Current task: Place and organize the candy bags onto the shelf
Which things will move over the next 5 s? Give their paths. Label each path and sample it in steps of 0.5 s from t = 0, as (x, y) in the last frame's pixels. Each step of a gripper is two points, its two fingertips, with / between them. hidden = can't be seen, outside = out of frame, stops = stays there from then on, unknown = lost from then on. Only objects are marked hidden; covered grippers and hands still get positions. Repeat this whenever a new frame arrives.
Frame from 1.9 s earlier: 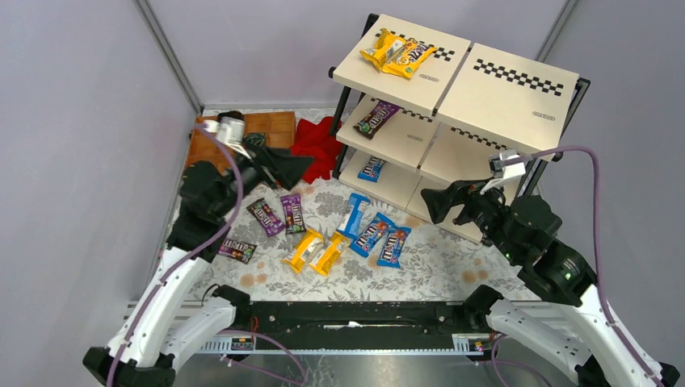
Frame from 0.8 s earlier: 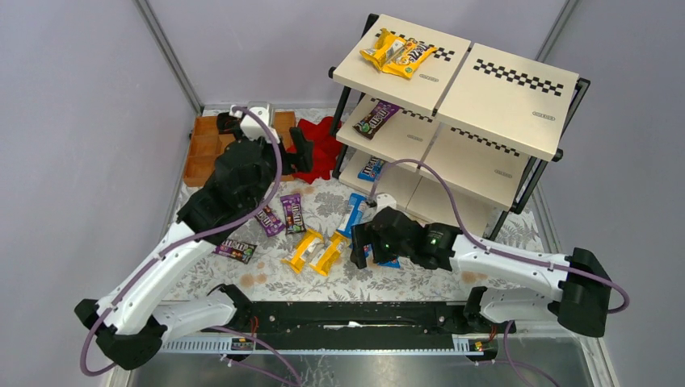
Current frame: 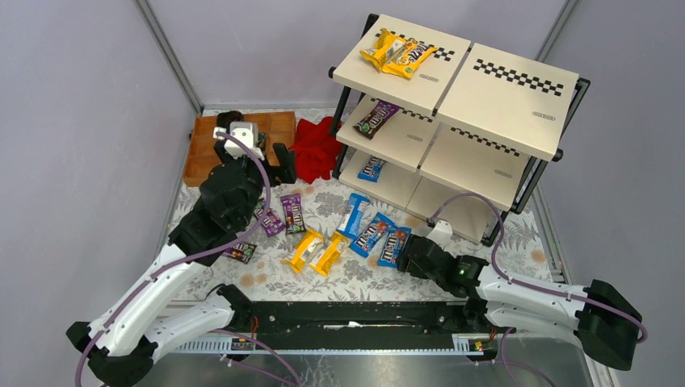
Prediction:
blue candy bag: (393, 247) (393, 247) (401, 242) (407, 220) (398, 194) (390, 182) (391, 181) (395, 183) stops
robot's right gripper: (397, 259)/(412, 263) (392, 258)/(398, 260) (397, 251)/(398, 251) (405, 233)/(406, 233) (396, 208)/(396, 208) (391, 192)/(391, 192) (389, 191)/(398, 191) (382, 200)/(401, 203) (380, 202)/(390, 208) (388, 195)/(394, 198) (388, 188)/(388, 188)

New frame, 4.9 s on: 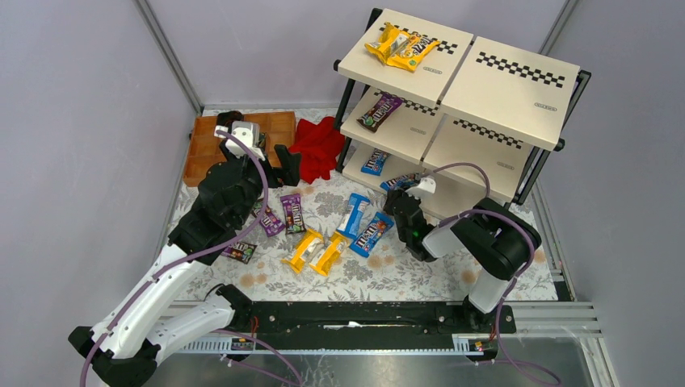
blue candy bag: (400, 183) (395, 178) (395, 175) (399, 175) (398, 175) (398, 175) (399, 173) (399, 172) (399, 169) (399, 169) hidden
robot's right gripper: (390, 190)/(390, 190) (385, 187)/(385, 187) (390, 199)/(404, 198) (369, 204)/(380, 195) (377, 194)/(383, 185) (386, 191)/(389, 186) (396, 186)/(396, 185) (397, 179)/(397, 177) (375, 186)/(378, 175) (403, 182)/(403, 182) (423, 166)/(423, 166)

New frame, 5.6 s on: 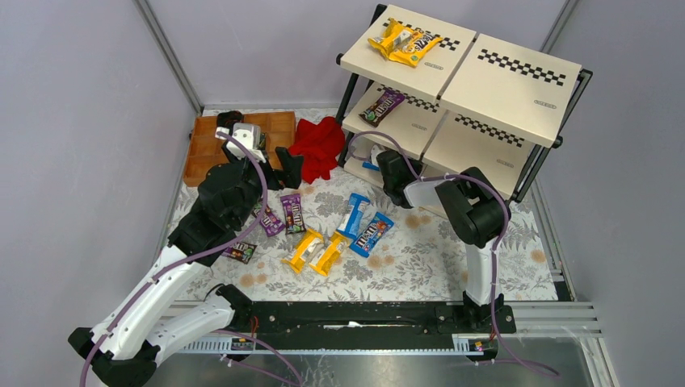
yellow candy bag: (330, 253) (330, 253) (330, 253) (330, 253) (330, 253) (330, 253) (329, 254) (326, 255) (325, 256) (335, 236) (366, 180)
robot's left gripper: (267, 152)/(301, 155) (268, 152)/(302, 155) (269, 152)/(303, 155) (269, 152)/(303, 154) (268, 116)/(302, 115) (258, 131)/(293, 131) stops
robot's right gripper: (422, 161)/(422, 161) (414, 157)/(414, 157) (407, 157)/(408, 156) (383, 200)/(389, 192) (362, 239)/(382, 225) (330, 245)/(347, 235) (337, 236)/(350, 233) (336, 242)/(347, 241) (335, 244)/(336, 244) (339, 230)/(339, 230) (376, 172)/(376, 172)

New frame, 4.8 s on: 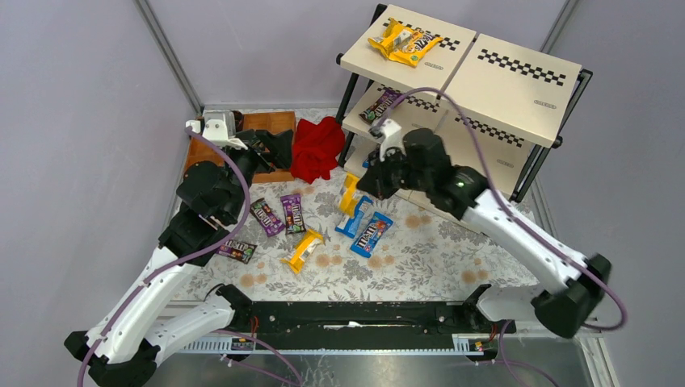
yellow candy bag: (350, 196) (400, 147) (439, 82) (457, 58) (483, 63) (493, 69) hidden hidden (492, 73) stops
robot's right gripper: (358, 185)/(358, 185) (417, 141)/(417, 141) (471, 65)/(471, 65) (472, 55)/(472, 55) (486, 63)/(486, 63) (472, 93)/(492, 72) (469, 86)/(501, 72) (469, 84)/(500, 73) (473, 87)/(509, 74) (442, 136)/(479, 109) (396, 182)/(414, 156)

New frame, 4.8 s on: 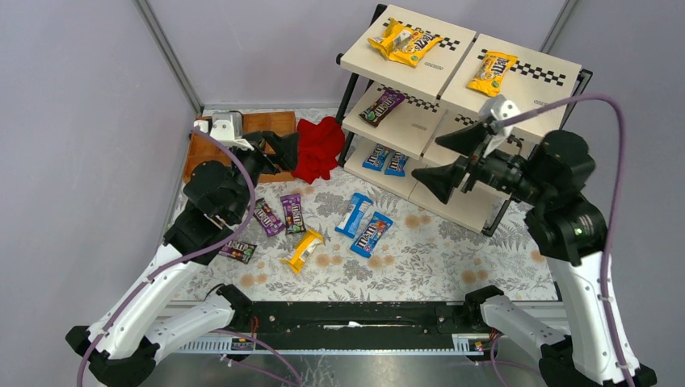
yellow candy bag: (304, 250) (304, 250) (304, 250) (304, 250) (306, 249) (308, 247) (310, 243) (325, 229) (393, 145) (523, 73) (532, 53)
robot's left gripper: (261, 131)/(296, 131) (247, 135)/(281, 130) (267, 203)/(296, 195) (279, 266)/(293, 259) (284, 270)/(290, 265) (290, 261)/(292, 260) (290, 260)/(295, 256) (282, 239)/(302, 227) (270, 161)/(294, 152) (273, 143)/(301, 139) (271, 146)/(302, 145)
robot's right gripper: (412, 169)/(433, 139) (335, 218)/(351, 195) (318, 232)/(338, 224) (317, 236)/(329, 235) (312, 232)/(322, 231) (309, 239)/(318, 239) (313, 237)/(316, 237) (330, 226)/(332, 224) (402, 149)/(406, 146) (512, 82)/(520, 80) (534, 61)/(541, 59)

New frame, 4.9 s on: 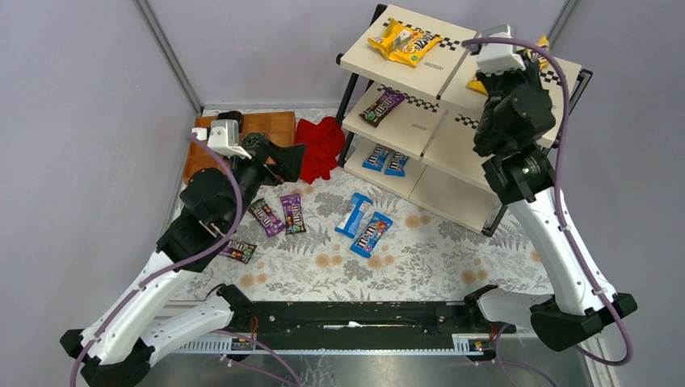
yellow candy bag: (532, 53) hidden (528, 81) (523, 86) stops
robot's left gripper: (273, 144)/(303, 143) (254, 151)/(288, 152) (253, 154)/(287, 154) (254, 155)/(288, 154) (260, 154)/(294, 154) (263, 153)/(298, 154) (263, 153)/(297, 153) (258, 151)/(292, 149) (282, 160)/(314, 157) (325, 221)/(351, 217) (336, 245)/(355, 242)
robot's right gripper: (528, 61)/(534, 59) (556, 71)/(563, 70) (530, 90)/(536, 88) (508, 100)/(552, 83) (522, 93)/(568, 105) (519, 96)/(549, 104) (518, 96)/(547, 102) (495, 107)/(542, 104) (422, 212)/(441, 185) (403, 229)/(414, 213) (371, 237)/(389, 232)

